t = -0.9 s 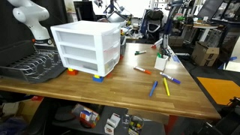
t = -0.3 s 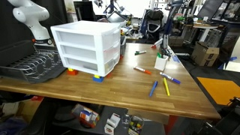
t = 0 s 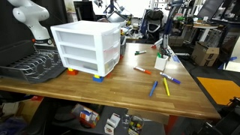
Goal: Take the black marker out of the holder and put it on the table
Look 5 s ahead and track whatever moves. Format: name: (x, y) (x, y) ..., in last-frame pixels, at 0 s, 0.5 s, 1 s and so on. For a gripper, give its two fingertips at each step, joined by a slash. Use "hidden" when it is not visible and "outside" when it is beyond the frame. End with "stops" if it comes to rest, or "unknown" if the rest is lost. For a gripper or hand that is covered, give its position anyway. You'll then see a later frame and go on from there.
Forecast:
black marker: (162, 61) (162, 61) (162, 61) (162, 61) (162, 61) (162, 61) (162, 61) (162, 61) (162, 61) (162, 61) (163, 55)
gripper: (234, 12)/(226, 7) (232, 12)/(225, 6) (210, 16)/(201, 13) (190, 30)/(181, 28) (189, 30)/(179, 28) (176, 39)/(166, 39) (170, 46)/(160, 46) (167, 49)/(158, 49) (167, 51)/(158, 52) (164, 53)/(160, 53) (163, 52)/(162, 52)

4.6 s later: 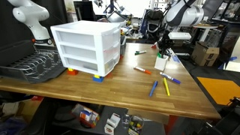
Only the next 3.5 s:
black marker: (162, 61) (163, 54) (165, 46) (164, 42) (154, 54) (153, 67) (147, 70) (142, 72)
gripper: (163, 53)/(160, 53) (163, 52)/(162, 52) (165, 43)/(164, 42) (162, 31)/(161, 30) (149, 46)/(148, 46) (148, 61)/(147, 62) (142, 63)/(142, 64) (145, 62)/(144, 68)

